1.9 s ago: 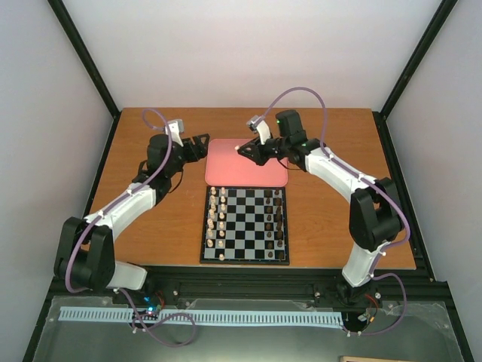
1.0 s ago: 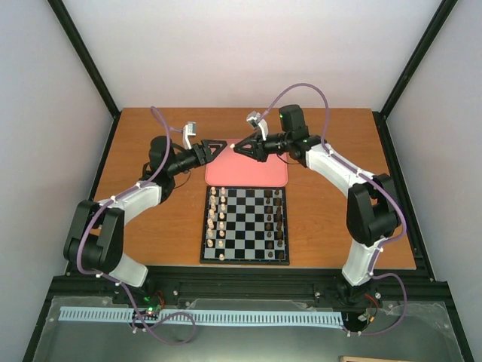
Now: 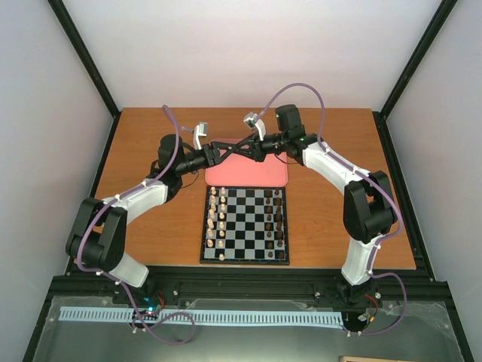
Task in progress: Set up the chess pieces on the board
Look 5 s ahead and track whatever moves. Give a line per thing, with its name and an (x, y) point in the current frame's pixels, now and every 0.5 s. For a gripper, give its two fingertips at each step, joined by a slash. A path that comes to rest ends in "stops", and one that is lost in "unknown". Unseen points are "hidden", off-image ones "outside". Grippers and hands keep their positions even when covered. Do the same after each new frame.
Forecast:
robot's left gripper: (231, 150)/(236, 147) (233, 147)/(236, 145) (234, 147)/(235, 146) (233, 148)/(234, 148) (231, 144)/(232, 143) (231, 144)/(232, 143) (231, 145)/(233, 144) (232, 145)/(233, 145) (232, 146)/(233, 145) (230, 146)/(235, 144) (218, 150)/(234, 146)

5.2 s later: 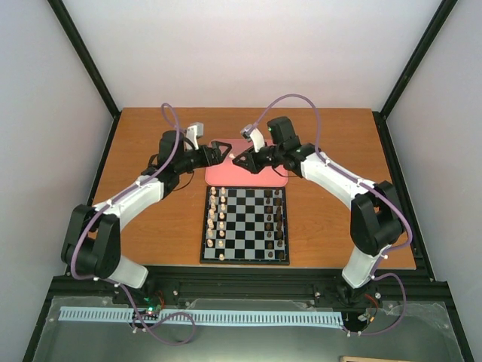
white chess piece: (232, 156) (222, 163) hidden hidden hidden hidden hidden hidden hidden hidden hidden
robot's left gripper: (213, 150)/(231, 146) (192, 140)/(215, 137) (180, 158)/(204, 153) (173, 162)/(198, 156) (171, 161)/(196, 154) (169, 160)/(194, 153) stops
robot's right gripper: (234, 162)/(235, 161) (225, 169)/(227, 167) (221, 211)/(223, 209) (215, 240)/(218, 238) (209, 259)/(210, 256) (213, 262)/(214, 259) (213, 258)/(214, 255) stops

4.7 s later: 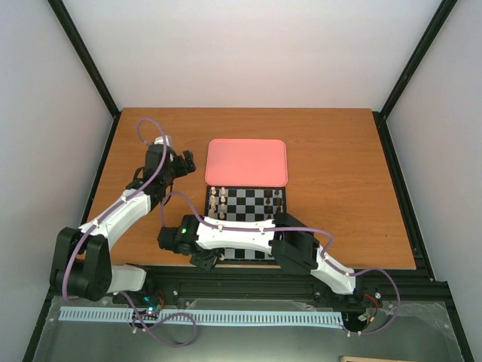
robot's right gripper: (214, 258)/(216, 254) (214, 259)/(217, 253) (211, 259)/(214, 252) (211, 258)/(213, 254) (210, 257)/(212, 253) (208, 255)/(210, 251) (206, 257)/(212, 246) (196, 238)/(216, 211) (264, 157)/(294, 149) (266, 147)/(291, 141) (267, 142)/(291, 137)

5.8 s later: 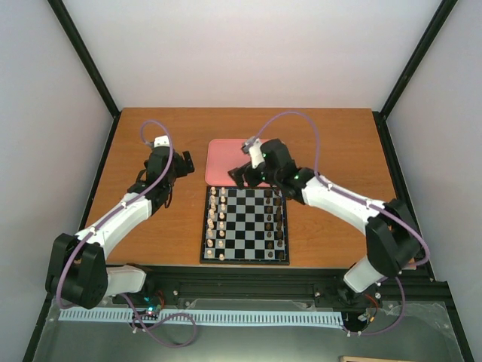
robot's right gripper: (230, 172)/(252, 159) (205, 239)/(224, 216) (200, 286)/(217, 258) (207, 294)/(225, 269) (209, 290)/(227, 266) (208, 288)/(226, 264) (205, 286)/(223, 261) (206, 283)/(224, 259) (204, 281)/(222, 257) (206, 277)/(225, 253) (206, 282)/(224, 257)

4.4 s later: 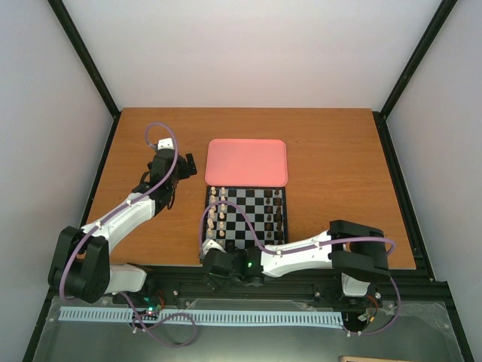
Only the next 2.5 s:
robot's right gripper: (205, 278)/(224, 254) (206, 280)/(224, 255) (205, 287)/(222, 261) (204, 285)/(221, 259) (203, 282)/(220, 258) (217, 279)/(235, 254)

